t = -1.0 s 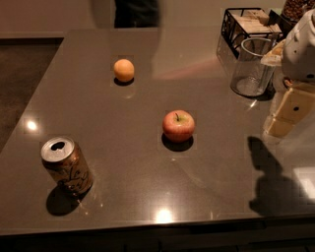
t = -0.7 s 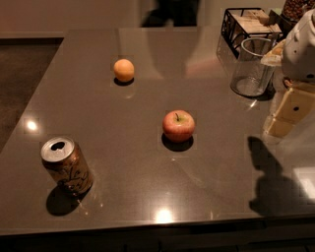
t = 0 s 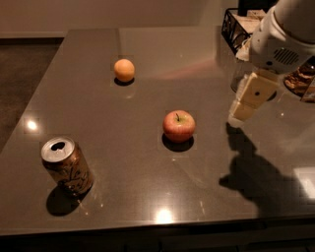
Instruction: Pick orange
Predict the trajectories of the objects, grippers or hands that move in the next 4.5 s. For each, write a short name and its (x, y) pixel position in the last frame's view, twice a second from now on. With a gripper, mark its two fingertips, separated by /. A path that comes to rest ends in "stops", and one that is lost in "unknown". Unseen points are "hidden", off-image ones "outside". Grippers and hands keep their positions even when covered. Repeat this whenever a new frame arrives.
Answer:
orange: (124, 70) (124, 70) (124, 70) (124, 70) (124, 70) (124, 70) (124, 70) (124, 66) (120, 59) (114, 51)
robot gripper: (234, 124)/(237, 57) (193, 107)/(205, 50) (159, 93)/(176, 44) (133, 84)/(154, 40) (118, 79)/(143, 38) (113, 81)/(137, 46) (113, 82)/(135, 54) (117, 76)/(131, 57) (114, 67)/(127, 50) (107, 59)/(121, 42)

